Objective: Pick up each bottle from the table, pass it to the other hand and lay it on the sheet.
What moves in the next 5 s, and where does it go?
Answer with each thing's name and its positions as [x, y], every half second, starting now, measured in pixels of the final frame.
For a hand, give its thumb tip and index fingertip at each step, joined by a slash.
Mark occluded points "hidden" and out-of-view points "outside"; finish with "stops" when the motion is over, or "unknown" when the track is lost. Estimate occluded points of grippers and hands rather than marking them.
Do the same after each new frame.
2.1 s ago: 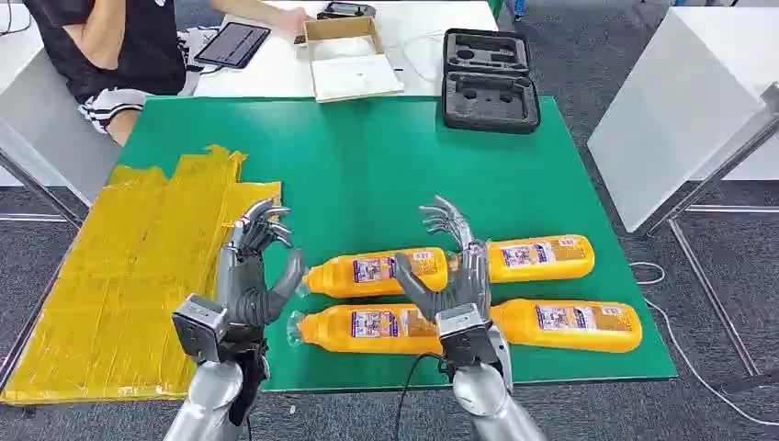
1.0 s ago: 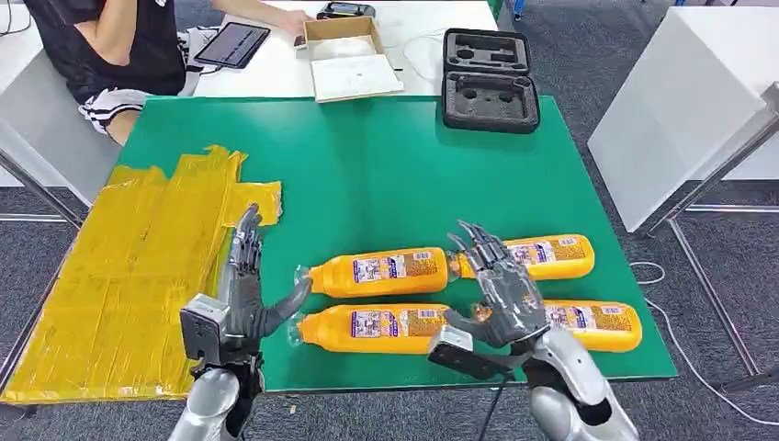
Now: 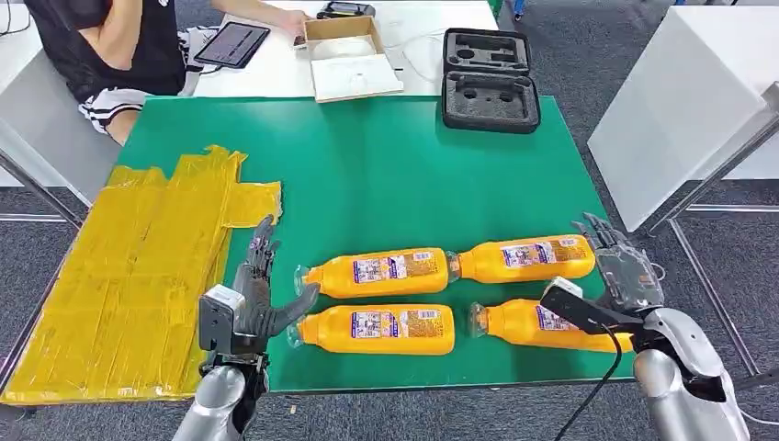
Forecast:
orange juice bottle: [561, 325] [561, 325] [562, 326] [562, 324] [562, 325] [562, 326] [562, 326] [557, 329] [562, 305] [568, 273] [545, 249]
left robot hand: [315, 286]/[270, 217] [318, 283]/[277, 215] [310, 285]/[265, 225] [307, 287]/[262, 229] [307, 287]/[262, 230] [308, 291]/[265, 235] [311, 292]/[268, 237] [312, 290]/[268, 238] [313, 291]/[269, 239] [314, 293]/[271, 240] [328, 283]/[289, 221]
right robot hand: [560, 305]/[573, 223] [566, 312]/[575, 237] [546, 347]/[548, 270] [544, 358]/[548, 280] [549, 359]/[555, 282] [570, 355]/[580, 284] [571, 351]/[583, 296] [574, 357]/[586, 315] [568, 337]/[590, 295] [561, 312]/[594, 265] [528, 291]/[569, 244]

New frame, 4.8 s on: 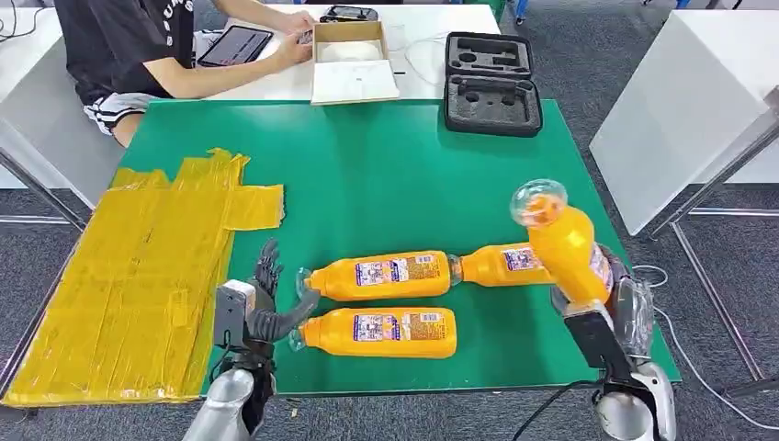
orange juice bottle: [572, 253] [503, 242] [435, 231] [403, 231] [381, 234] [363, 238] [354, 247] [354, 245] [346, 237] [317, 214] [221, 204]
left robot hand: [315, 294]/[273, 241] [347, 267]/[313, 191] [379, 240]/[353, 142] [389, 243]/[364, 139] [392, 252]/[367, 149] [389, 259]/[363, 156] [382, 268]/[369, 186] [383, 270]/[365, 213] [377, 258]/[361, 210] [352, 231]/[331, 196] [254, 222]/[210, 184]
right robot hand: [556, 296]/[596, 247] [485, 283]/[528, 239] [414, 269]/[459, 231] [387, 272]/[428, 226] [372, 279]/[405, 222] [357, 284]/[385, 220] [351, 292]/[374, 225] [351, 296]/[376, 229] [346, 306]/[370, 215] [361, 309]/[378, 206] [430, 298]/[452, 194]

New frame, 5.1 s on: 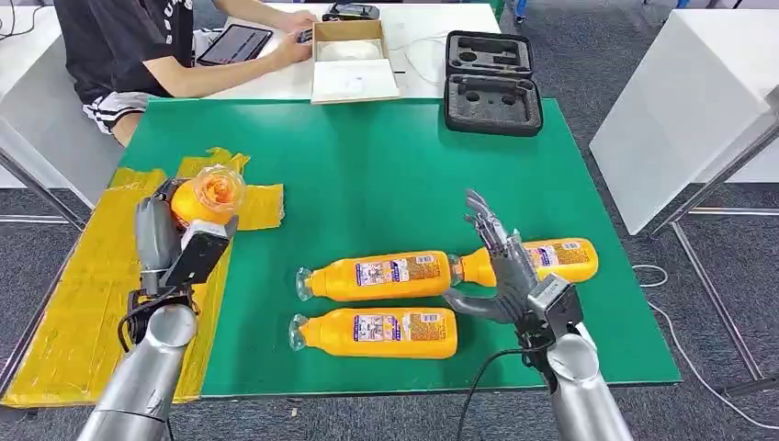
orange juice bottle: [198, 203] [157, 244] [158, 261] [162, 269] [164, 276] [168, 278] [172, 276] [174, 280] stops
left robot hand: [231, 222]/[181, 182] [191, 259]/[180, 212] [192, 274]/[194, 229] [194, 282]/[197, 237] [193, 290]/[196, 244] [194, 295]/[202, 244] [198, 294]/[205, 232] [207, 294]/[208, 234] [224, 291]/[217, 236] [222, 281]/[206, 220] [211, 260]/[181, 190]
right robot hand: [447, 295]/[470, 191] [482, 293]/[520, 196] [495, 292]/[536, 195] [495, 290]/[535, 194] [492, 288]/[531, 192] [487, 285]/[525, 190] [481, 283]/[519, 191] [477, 283]/[516, 192] [474, 284]/[512, 193] [475, 285]/[515, 197] [487, 285]/[530, 199]
human hand on the right: [302, 28]/[319, 21] [301, 29]/[316, 23] [301, 29]/[315, 23] [300, 31]/[314, 26] [299, 34]/[313, 29] [299, 37]/[313, 32] [301, 40]/[314, 36] [300, 37]/[314, 34] stops

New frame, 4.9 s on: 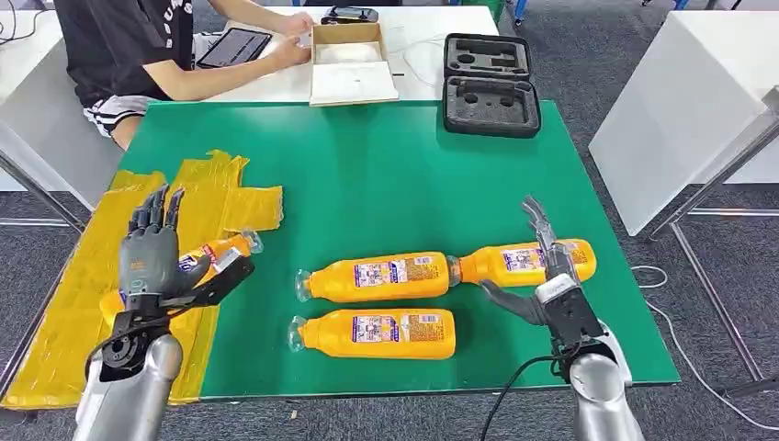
orange juice bottle: [526, 259] [526, 259] [526, 259] [526, 259] [524, 261] [517, 269] [510, 270] [511, 264] [532, 241] [551, 196] [499, 209]
left robot hand: [207, 259]/[180, 190] [226, 262]/[185, 191] [245, 258]/[194, 187] [258, 248]/[204, 179] [264, 240]/[212, 169] [274, 239]/[224, 166] [273, 241]/[223, 169] [273, 245]/[223, 174] [268, 252]/[219, 185] [276, 258]/[230, 188] [310, 266]/[278, 184]
right robot hand: [482, 284]/[527, 197] [508, 289]/[539, 206] [534, 287]/[552, 211] [554, 278]/[561, 218] [552, 281]/[553, 231] [542, 289]/[538, 241] [536, 287]/[536, 247] [533, 284]/[537, 242] [550, 263]/[565, 228] [568, 241]/[601, 190] [494, 253]/[539, 210]
human hand on the left: [301, 37]/[310, 46] [301, 37]/[310, 46] [301, 37]/[310, 46] [301, 37]/[311, 47] [303, 40]/[311, 49] [300, 40]/[310, 50] [298, 44]/[308, 54] [298, 46]/[308, 55] [302, 39]/[313, 47] [304, 34]/[314, 44] [260, 133]/[258, 145]

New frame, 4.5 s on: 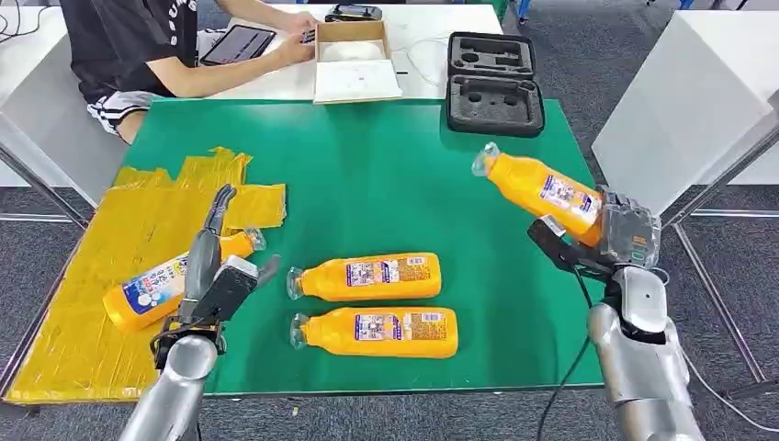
orange juice bottle: [177, 283] [178, 282] [179, 282] [207, 179] [237, 106] [255, 98] [265, 93] stops
orange juice bottle: [551, 196] [499, 209] [446, 222] [406, 238] [380, 247] [359, 250] [352, 241] [342, 230] [327, 228] [323, 238] [320, 240]
left robot hand: [276, 258]/[230, 188] [310, 266]/[278, 184] [344, 273]/[326, 181] [362, 276]/[352, 175] [365, 279]/[358, 175] [364, 284]/[360, 177] [363, 282]/[355, 181] [363, 264]/[344, 162] [353, 259]/[344, 177] [349, 266]/[338, 199] [348, 267]/[336, 201]
right robot hand: [568, 241]/[601, 190] [494, 253]/[539, 210] [420, 265]/[478, 230] [378, 285]/[436, 243] [363, 297]/[411, 246] [351, 302]/[387, 244] [347, 288]/[377, 229] [341, 274]/[364, 210] [329, 275]/[351, 208] [324, 284]/[344, 219] [321, 285]/[342, 222]
human hand on the left: [304, 34]/[314, 44] [260, 133]/[258, 145] [216, 231]/[201, 247] [209, 167]/[212, 190] [239, 83]/[254, 104] [277, 56]/[288, 70] [302, 38]/[310, 48] [302, 34]/[313, 44] stops

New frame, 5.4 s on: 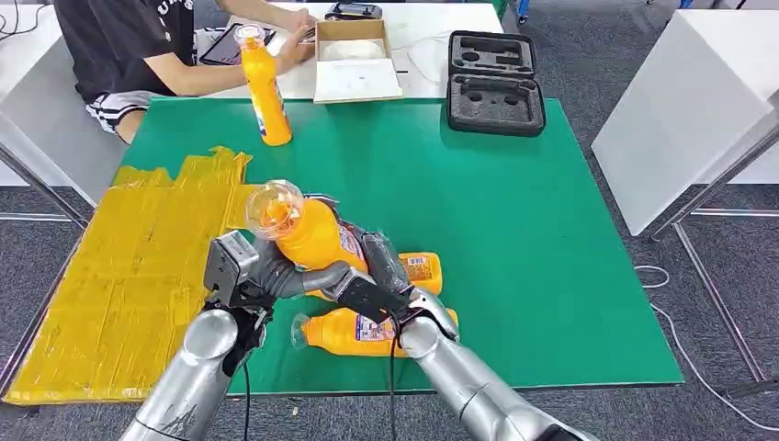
orange juice bottle: [320, 240] [282, 219] [164, 194] [150, 185] [201, 236] [191, 268] [192, 266] [207, 242] [205, 246] [201, 251] [200, 251]
left robot hand: [348, 267]/[336, 201] [314, 241]/[293, 179] [209, 205]/[136, 171] [177, 222]/[161, 147] [225, 252]/[235, 208] [219, 281]/[228, 239] [219, 281]/[229, 231] [223, 273]/[226, 224] [231, 274]/[237, 223] [252, 247]/[230, 179] [235, 241]/[155, 164]
right robot hand: [321, 285]/[342, 222] [326, 283]/[347, 190] [392, 268]/[432, 168] [411, 270]/[441, 169] [411, 264]/[431, 164] [403, 270]/[424, 169] [402, 274]/[420, 177] [399, 273]/[416, 179] [399, 274]/[418, 181] [408, 275]/[428, 188] [417, 287]/[425, 207]

